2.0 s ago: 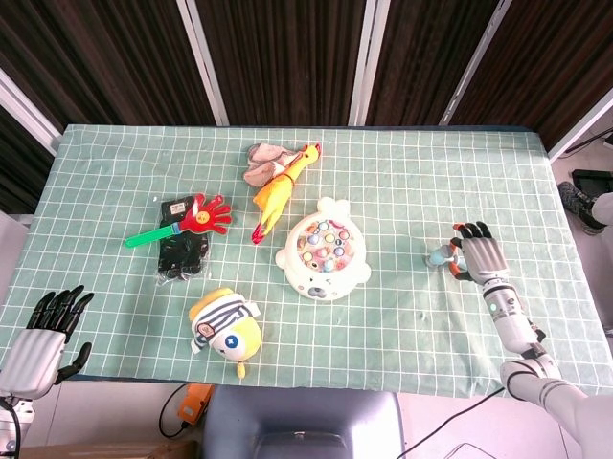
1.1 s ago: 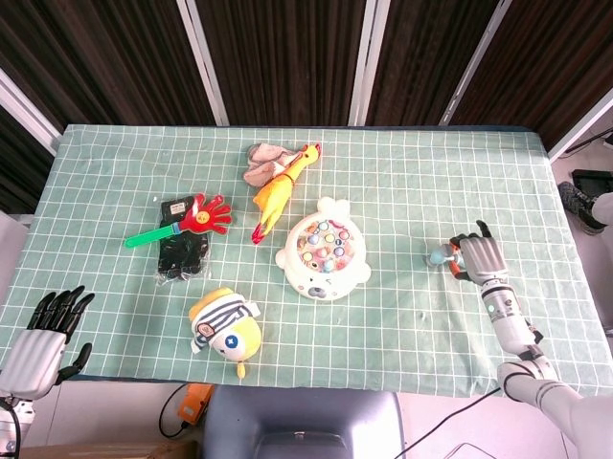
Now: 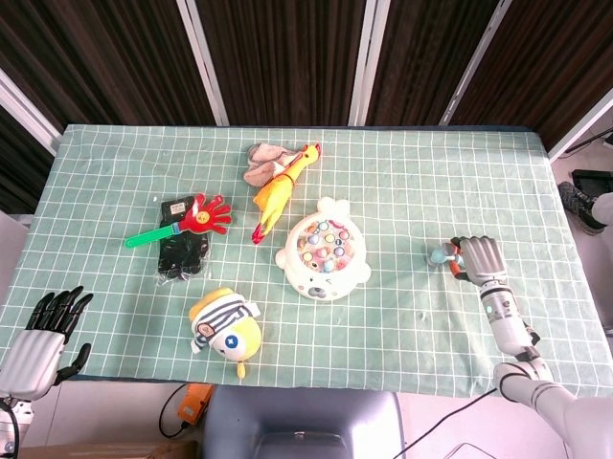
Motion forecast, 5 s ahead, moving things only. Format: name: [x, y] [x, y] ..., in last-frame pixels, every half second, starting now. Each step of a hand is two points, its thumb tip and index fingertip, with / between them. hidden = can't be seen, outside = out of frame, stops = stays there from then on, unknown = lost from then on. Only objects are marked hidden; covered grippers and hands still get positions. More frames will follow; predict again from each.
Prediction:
light blue toy hammer: [455, 256] [455, 257] [456, 257] [456, 257] [456, 257] [454, 251] [427, 241] [383, 242] [361, 247] [349, 252] [349, 252]
left robot hand: [87, 344]/[91, 295] [87, 345]/[90, 295] [86, 346]/[90, 296] [86, 346]/[90, 296] [85, 346]/[89, 296] [85, 347]/[89, 296] [85, 347]/[87, 296] [81, 346]/[83, 295] stops
right robot hand: [451, 262]/[455, 251] [451, 262]/[455, 252] [451, 263]/[456, 252] [451, 263]/[456, 252] [451, 263]/[456, 252] [449, 258]/[454, 246] [424, 249]/[427, 236] [380, 249]/[377, 235] [356, 253]/[349, 239] [341, 257]/[331, 245] [341, 257]/[330, 244]

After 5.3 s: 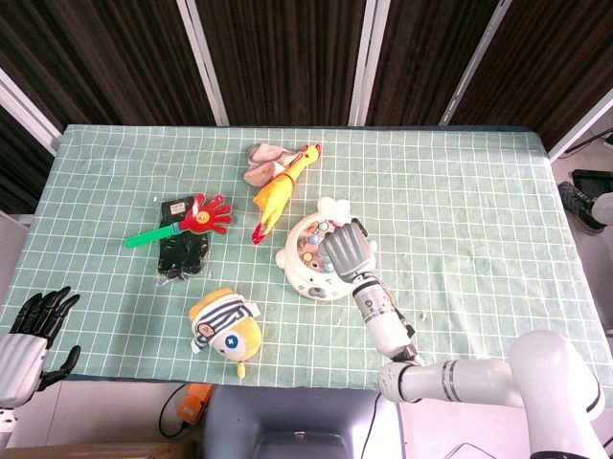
light blue toy hammer: [348, 248] [331, 245] [337, 245] [337, 242] [335, 235] [330, 233] [335, 235] [340, 234] [369, 240] [415, 259] [434, 265]
left robot hand: [78, 347]/[79, 296] [74, 346]/[74, 295] [73, 346]/[73, 295] [72, 346]/[72, 294] [71, 345]/[71, 293] [67, 343]/[66, 292] [67, 343]/[65, 292] [68, 344]/[67, 292] [72, 347]/[72, 295] [76, 349]/[77, 298] [76, 349]/[77, 298]
right robot hand: [338, 252]/[329, 240] [321, 251]/[312, 239] [323, 250]/[314, 236] [323, 247]/[315, 233] [321, 240]/[314, 225] [317, 239]/[309, 225] [322, 240]/[314, 225] [327, 238]/[321, 222] [359, 246]/[356, 231] [412, 266]/[412, 251] [429, 272]/[430, 257]

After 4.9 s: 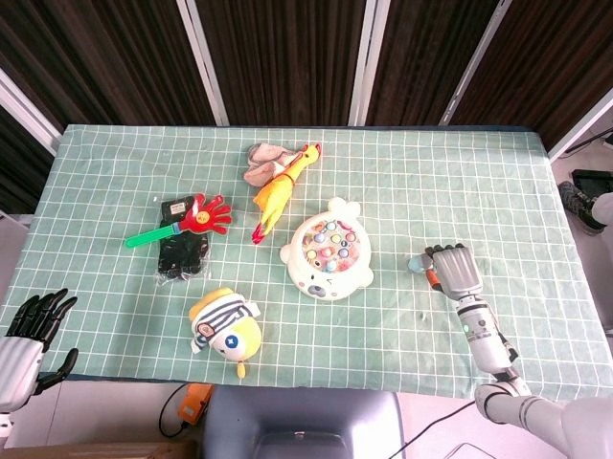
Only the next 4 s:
right robot hand: [429, 272]/[430, 257] [428, 272]/[430, 258] [430, 272]/[432, 257] [431, 273]/[432, 257] [433, 274]/[434, 256] [439, 277]/[436, 257] [442, 278]/[437, 254] [439, 272]/[435, 244] [438, 268]/[435, 241]

